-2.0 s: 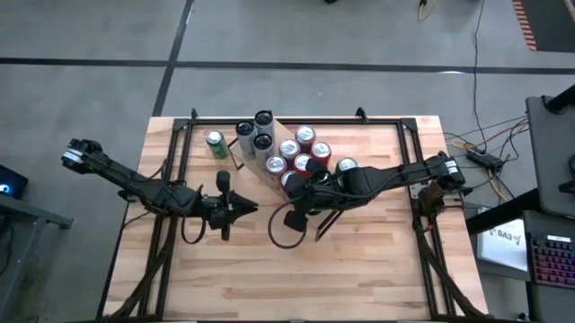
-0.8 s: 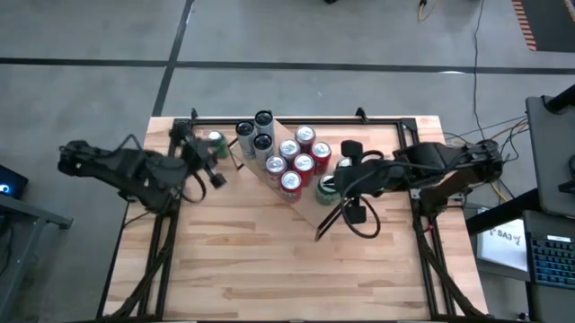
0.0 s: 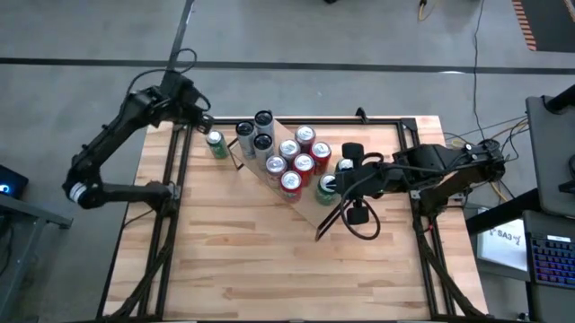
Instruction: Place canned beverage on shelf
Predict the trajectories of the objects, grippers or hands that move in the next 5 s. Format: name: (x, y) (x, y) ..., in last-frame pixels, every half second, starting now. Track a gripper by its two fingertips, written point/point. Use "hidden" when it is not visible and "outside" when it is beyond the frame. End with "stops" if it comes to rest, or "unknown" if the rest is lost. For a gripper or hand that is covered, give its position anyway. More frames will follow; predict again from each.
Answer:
small blue and silver can: hidden hidden (22, 102) (34, 91) (40, 90) (45, 90) stops
robot's left gripper: (199, 114)/(201, 115) (206, 129)/(208, 130) (206, 129)/(217, 136) (206, 129)/(221, 138) (208, 131)/(223, 140) (210, 133)/(223, 142) (208, 131)/(220, 140) (205, 129)/(214, 141) (211, 131)/(216, 145) (209, 127)/(214, 142) (212, 132)/(216, 148)
robot's right gripper: (327, 186)/(327, 186) (327, 186)/(327, 186) (327, 186)/(327, 186) (327, 186)/(327, 186) (326, 186)/(326, 186) (326, 186)/(326, 186) (327, 186)/(327, 186) (327, 186)/(327, 186) (333, 185)/(333, 185) (353, 178)/(353, 178) (369, 177)/(369, 177)

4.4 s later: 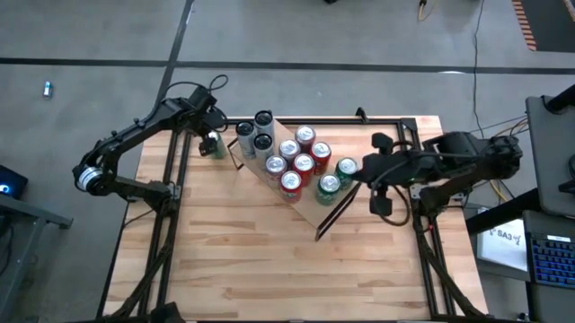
green soda can: (217, 144) (217, 144) (217, 144) (217, 144) (216, 144) (214, 143) (205, 134) (192, 118) (192, 116) (206, 125) (243, 165)
robot's left gripper: (210, 126)/(214, 141) (212, 130)/(217, 146) (211, 132)/(215, 149) (213, 130)/(218, 146) (211, 128)/(216, 145) (211, 132)/(215, 146) (198, 123)/(206, 137) (185, 109)/(198, 121) (172, 99)/(184, 114) (195, 109)/(196, 127) (230, 139)/(225, 163)
robot's right gripper: (350, 178)/(350, 178) (366, 178)/(366, 178) (371, 179)/(371, 179) (366, 186)/(366, 186) (364, 187)/(364, 187) (364, 188)/(364, 188) (364, 188)/(364, 188) (350, 188)/(350, 188) (341, 194)/(341, 194) (338, 205)/(338, 205) (341, 223)/(341, 223)

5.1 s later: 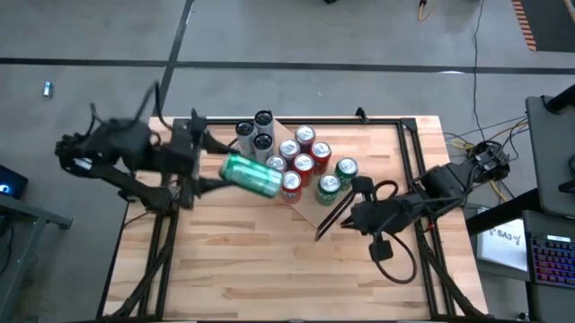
green soda can: (252, 175) hidden hidden hidden hidden hidden hidden (272, 256) stops
robot's left gripper: (238, 149)/(235, 175) (257, 200)/(260, 225) (255, 236)/(258, 256) (268, 254)/(267, 273) (274, 246)/(275, 265) (275, 244)/(275, 265) (281, 244)/(278, 266) (270, 251)/(265, 272) (258, 238)/(255, 261) (253, 224)/(254, 247) (254, 228)/(254, 251)
robot's right gripper: (341, 226)/(341, 226) (335, 230)/(335, 230) (331, 247)/(331, 247) (343, 280)/(343, 280) (340, 287)/(340, 287) (337, 287)/(337, 287) (333, 284)/(333, 283) (317, 296)/(317, 296) (308, 284)/(308, 284) (296, 261)/(296, 261) (286, 260)/(286, 260)

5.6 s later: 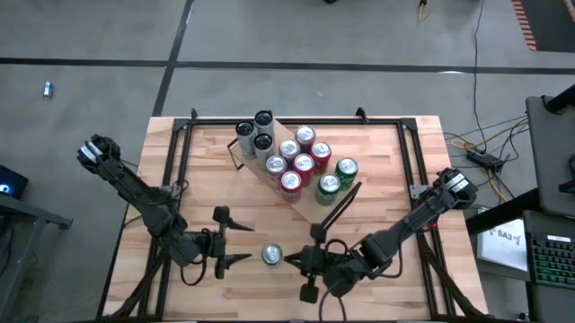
robot's right gripper: (284, 258)/(284, 258) (278, 249)/(278, 249) (273, 250)/(273, 250) (270, 250)/(270, 248) (268, 265)/(272, 242) (264, 269)/(269, 243) (269, 263)/(274, 239) (269, 263)/(274, 239) (268, 263)/(274, 240) (268, 260)/(272, 242) (271, 253)/(275, 233)

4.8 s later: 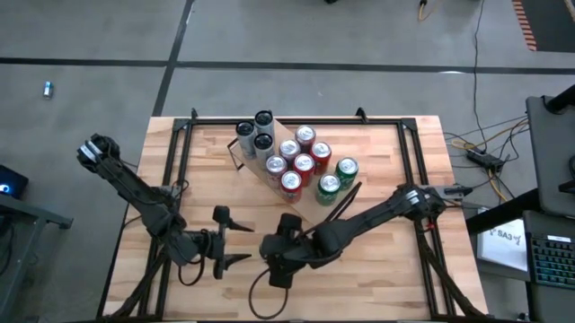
green soda can: hidden (286, 234) (300, 224) (305, 219) (307, 218) stops
robot's left gripper: (253, 232)/(251, 254) (257, 234)/(255, 256) (269, 234)/(269, 257) (275, 235)/(276, 258) (275, 235)/(276, 258) (275, 235)/(276, 258) (287, 236)/(288, 258) (300, 231)/(302, 249) (301, 226)/(304, 243) stops
robot's right gripper: (268, 258)/(272, 239) (284, 241)/(287, 220) (300, 232)/(304, 211) (305, 228)/(309, 207) (305, 225)/(309, 204) stops

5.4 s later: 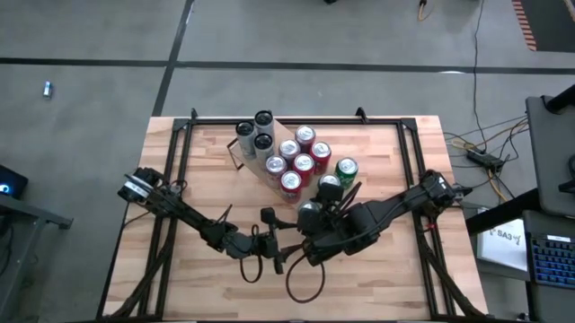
robot's left gripper: (301, 226)/(304, 243) (301, 225)/(304, 243) (301, 224)/(304, 241) (297, 227)/(301, 245) (276, 230)/(278, 249) (256, 223)/(258, 243) (256, 223)/(258, 243) (244, 204)/(250, 224) (236, 180)/(243, 199) (235, 163)/(240, 183) (233, 166)/(237, 184)
robot's right gripper: (305, 223)/(311, 200) (304, 215)/(311, 193) (299, 217)/(307, 194) (308, 247)/(313, 227) (317, 240)/(317, 240) (313, 227)/(313, 227) (310, 218)/(310, 218) (314, 219)/(314, 219) (300, 198)/(300, 198) (277, 136)/(277, 136) (273, 128)/(273, 128)

